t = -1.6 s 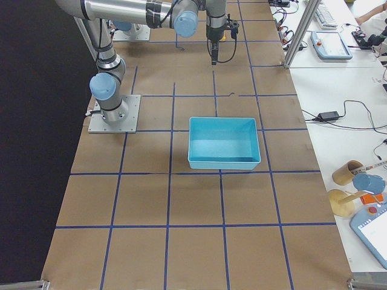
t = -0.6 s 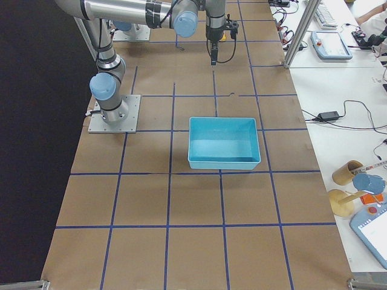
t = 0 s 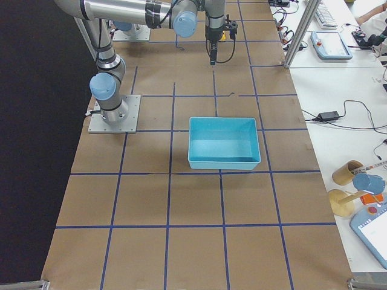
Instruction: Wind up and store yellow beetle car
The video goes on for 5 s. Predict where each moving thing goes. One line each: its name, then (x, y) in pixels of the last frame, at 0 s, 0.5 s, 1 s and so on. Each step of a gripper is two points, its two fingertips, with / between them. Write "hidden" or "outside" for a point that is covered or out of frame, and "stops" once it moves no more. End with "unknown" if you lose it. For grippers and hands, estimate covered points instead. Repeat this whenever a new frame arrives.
robot's left gripper: outside outside (228, 8)/(217, 11) (232, 18)/(219, 18) (232, 27)/(220, 26) (230, 32)/(218, 31) (229, 33)/(218, 33) (227, 33)/(221, 32) (229, 31)/(223, 31) (227, 34)/(221, 34) (226, 36)/(221, 36)

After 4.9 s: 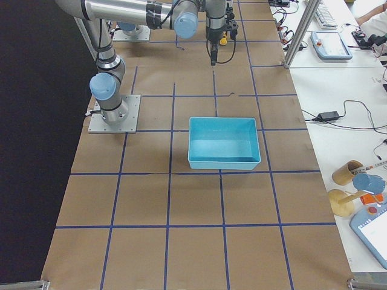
yellow beetle toy car: (223, 40) (224, 39) (224, 37) (224, 36) (224, 35) (224, 35) (224, 34) (224, 33) stops
robot's left gripper: (226, 36)/(221, 36) (226, 35)/(221, 35) (226, 34)/(221, 34) (226, 33)/(221, 33) (226, 32)/(221, 32) (226, 31)/(221, 31) (226, 30)/(221, 30) stops

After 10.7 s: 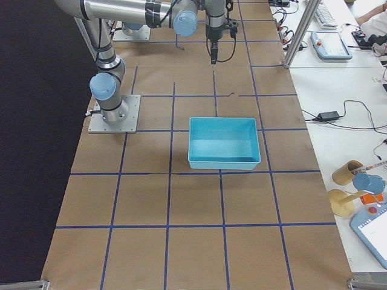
yellow beetle toy car: hidden hidden hidden (230, 93) (233, 111) (234, 117) stops
robot's left gripper: (227, 19)/(217, 19) (226, 13)/(214, 14) (217, 2)/(209, 7) outside outside stops
robot's right gripper: (213, 52)/(213, 64) (214, 52)/(214, 64) (214, 51)/(214, 64) (213, 51)/(213, 64) (212, 51)/(213, 64) (209, 52)/(217, 64) (206, 56)/(221, 62) (209, 69)/(227, 71) (218, 89)/(236, 88) (223, 105)/(240, 103) (225, 110)/(241, 110)

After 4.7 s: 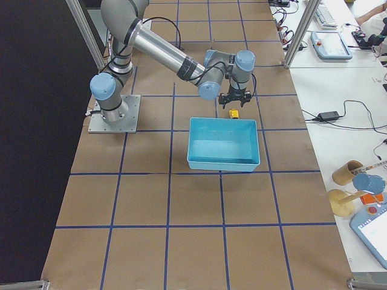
yellow beetle toy car: (234, 117) (234, 117) (234, 117) (234, 117) (235, 117) (236, 114) (238, 112) (237, 107) (236, 99) (233, 99) (228, 113)
robot's right gripper: (224, 108)/(240, 107) (226, 112)/(243, 112) (227, 116)/(243, 116) (227, 116)/(243, 116) (227, 116)/(243, 116) (229, 116)/(241, 116) (231, 116)/(239, 116) (234, 101)/(243, 101) (234, 92)/(243, 93) (231, 93)/(239, 97) (228, 107)/(233, 114)

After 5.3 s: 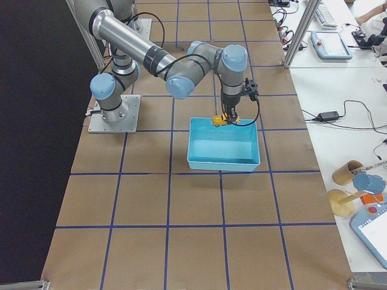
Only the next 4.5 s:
yellow beetle toy car: (225, 120) (223, 127) (221, 133) (219, 138) (217, 141) (215, 144) stops
robot's right gripper: (227, 115)/(229, 123) (225, 123)/(223, 131) (224, 130)/(223, 138) (219, 133)/(219, 141) (217, 139)/(218, 147) (216, 141)/(216, 150) (219, 136)/(219, 151) (220, 123)/(220, 139) (215, 94)/(211, 110) (217, 67)/(215, 82)

